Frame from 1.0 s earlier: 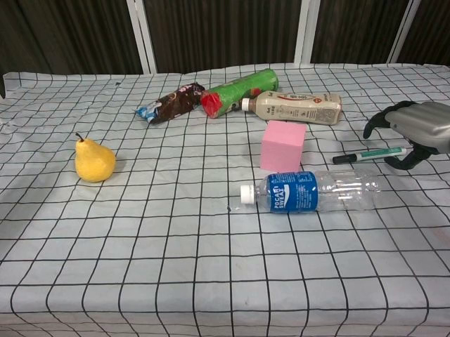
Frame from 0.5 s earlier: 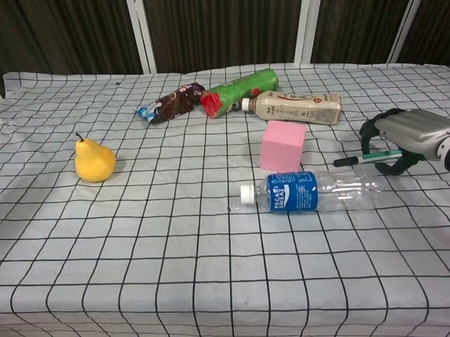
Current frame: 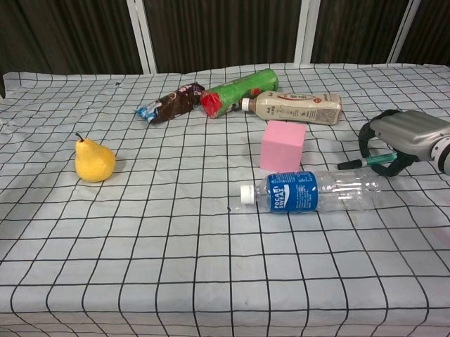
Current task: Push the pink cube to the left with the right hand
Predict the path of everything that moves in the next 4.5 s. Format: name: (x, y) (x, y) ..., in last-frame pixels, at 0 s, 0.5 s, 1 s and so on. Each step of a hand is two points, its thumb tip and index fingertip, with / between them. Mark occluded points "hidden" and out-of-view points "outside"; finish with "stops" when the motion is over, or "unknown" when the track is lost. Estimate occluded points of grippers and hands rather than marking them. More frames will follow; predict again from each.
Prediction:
pink cube: (283, 146) (283, 146) (283, 146) (283, 146) (253, 149) (209, 154) (177, 162) stops
green marker with black cap: (373, 161) (375, 159) (371, 158) (347, 147) (306, 143) (263, 143) (252, 145) (334, 149) (361, 161) (359, 163)
silver robot hand with black fingers: (373, 166)/(367, 159) (375, 166)/(370, 158) (372, 165)/(369, 156) (350, 153)/(346, 145) (307, 149)/(303, 141) (261, 150)/(258, 141) (252, 152)/(249, 143) (336, 156)/(330, 146) (384, 164)/(366, 134) (413, 161)/(379, 103)

